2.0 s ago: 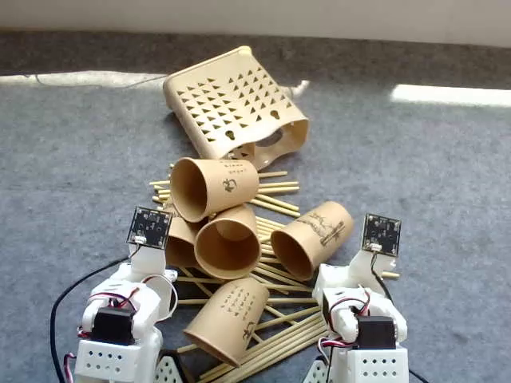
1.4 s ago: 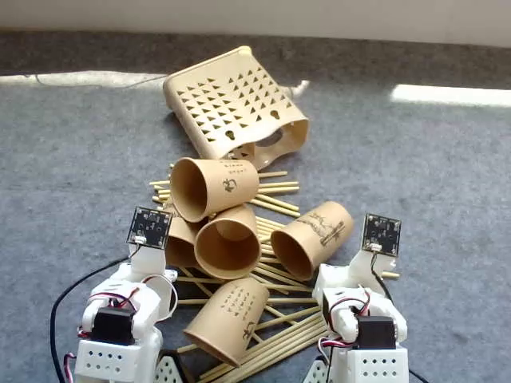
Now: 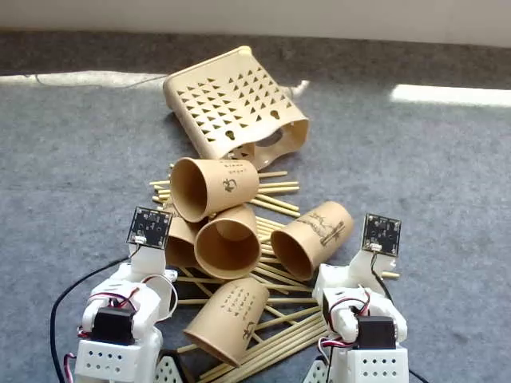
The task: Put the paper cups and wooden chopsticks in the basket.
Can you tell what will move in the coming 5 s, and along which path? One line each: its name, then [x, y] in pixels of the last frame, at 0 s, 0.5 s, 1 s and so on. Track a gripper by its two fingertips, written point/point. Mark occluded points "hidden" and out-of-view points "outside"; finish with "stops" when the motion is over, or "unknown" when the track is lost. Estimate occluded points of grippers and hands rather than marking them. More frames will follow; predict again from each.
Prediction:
brown paper cup: [213, 188] [213, 188] [214, 189] [248, 182] [263, 177] [263, 177] [263, 177] [263, 177] [259, 177] [255, 176] [254, 176]
brown paper cup: [228, 241] [228, 241] [228, 241] [238, 246] [227, 246] stops
brown paper cup: [311, 239] [310, 240] [314, 245] [320, 252] stops
right gripper: [345, 271]/[351, 272] [340, 271]/[347, 272] [355, 272]/[362, 274] [370, 231]/[375, 233] [386, 209]/[391, 210] [363, 189]/[372, 189] [339, 169]/[353, 168] [316, 149]/[334, 148] [305, 146]/[325, 143] [293, 143]/[316, 139] [295, 139]/[308, 136]

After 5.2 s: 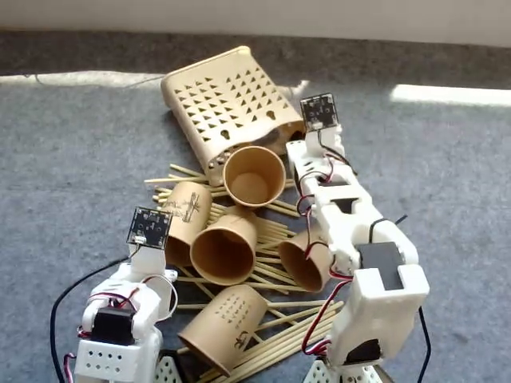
beige plastic basket: [233, 113] [246, 112] [273, 120] [282, 130] [290, 138] [302, 130] [322, 121] [331, 119] stops
brown paper cup: [254, 176] [260, 181] [271, 197] [274, 204] [270, 196] stops
brown paper cup: [224, 247] [224, 248] [221, 250] [220, 251] [220, 251] [214, 250] stops
right gripper: [297, 136]/[304, 136] [308, 139]/[315, 138] [329, 142]/[336, 142] [339, 144]/[347, 145] [349, 146]/[356, 148] [357, 145]/[364, 148] [365, 141]/[373, 145] [366, 139]/[384, 148] [367, 136]/[393, 147] [353, 134]/[379, 138] [325, 133]/[350, 127]

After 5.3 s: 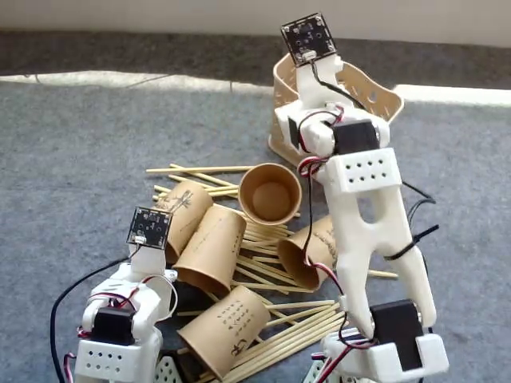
beige plastic basket: [331, 119] [328, 120] [327, 124] [322, 138] [317, 154] [319, 157] stops
brown paper cup: [270, 195] [270, 195] [270, 195] [268, 198] [273, 209] [283, 219] [285, 218] [286, 218] [286, 218] [287, 218] [288, 222]
brown paper cup: [319, 251] [319, 251] [319, 251] [319, 251] [319, 257] [319, 266] [319, 265] [319, 265] [319, 265] [319, 265] [323, 265]
wooden chopstick: [215, 169] [215, 169] [215, 169] [214, 169] [211, 173] [211, 180] stops
right gripper: [309, 132]/[333, 120] [310, 133]/[323, 126] [310, 138]/[316, 132] [305, 153]/[311, 147] [300, 169]/[308, 159] [299, 165]/[315, 151] [298, 152]/[323, 140] [295, 149]/[327, 139] [284, 187]/[315, 175] [273, 225]/[303, 211] [273, 241]/[304, 225]

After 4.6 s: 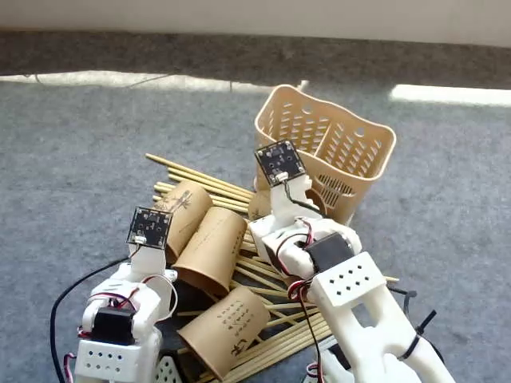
brown paper cup: [287, 218] [288, 224] [290, 229] [290, 229] [296, 227] [306, 225] [334, 200] [405, 151] [407, 133] [401, 119] [388, 125]
brown paper cup: [211, 251] [210, 254] [210, 257] [211, 258] [219, 260] [225, 260] stops
brown paper cup: [178, 221] [177, 220] [175, 220] [156, 212] [146, 207] stops
brown paper cup: [319, 265] [324, 266] [330, 266] [328, 267] [322, 265] stops
right gripper: [271, 233]/[301, 218] [273, 243]/[305, 227] [276, 253]/[308, 236] [270, 252]/[306, 235] [275, 250]/[305, 236] [286, 248]/[311, 237] [308, 230]/[339, 229] [364, 179]/[389, 187] [374, 160]/[402, 157] [383, 147]/[403, 136] [379, 153]/[395, 140]

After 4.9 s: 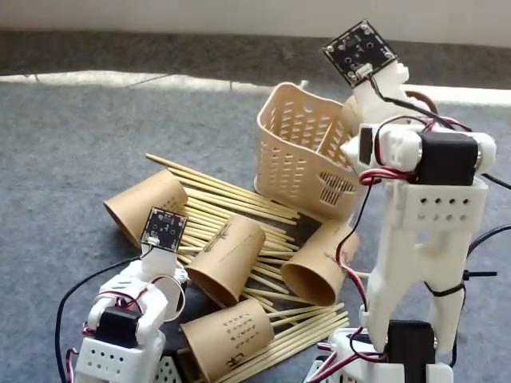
brown paper cup: [390, 124] [379, 129] [367, 152] [365, 143] [366, 138] [368, 136] [370, 135] [371, 142] [352, 155] stops
right gripper: [381, 152]/[397, 140] [372, 155]/[388, 144] [365, 177]/[381, 164] [365, 169]/[383, 156] [359, 165]/[383, 151] [351, 164]/[383, 149] [346, 165]/[384, 147] [351, 168]/[391, 149] [348, 173]/[388, 154] [340, 201]/[379, 184] [329, 231]/[362, 219]

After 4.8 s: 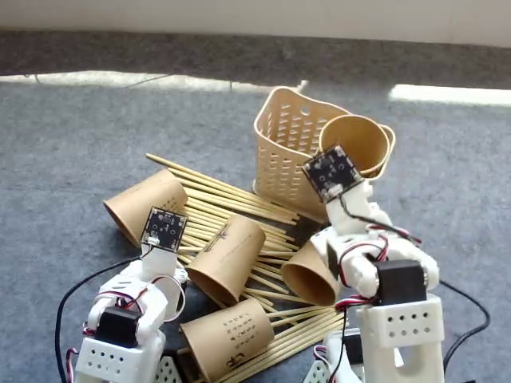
brown paper cup: [226, 260] [226, 260] [226, 260] [226, 260] [226, 260] [226, 259] [227, 253] [228, 246] [229, 235] [242, 214] [277, 183]
left gripper: [159, 275]/[165, 277] [159, 275]/[165, 277] [139, 246]/[146, 249] [128, 224]/[134, 228] [152, 236]/[159, 244] [177, 251]/[191, 276] [185, 248]/[197, 265] [194, 244]/[202, 254] [200, 235]/[206, 241] [210, 218]/[216, 223] [242, 185]/[247, 190]
right gripper: [332, 228]/[369, 213] [325, 236]/[350, 229] [327, 229]/[343, 225] [334, 221]/[341, 221] [356, 214]/[362, 215] [358, 212]/[363, 213] [358, 212]/[363, 213] [358, 212]/[363, 213] [363, 214]/[369, 214] [373, 214]/[379, 215] [380, 210]/[386, 212]

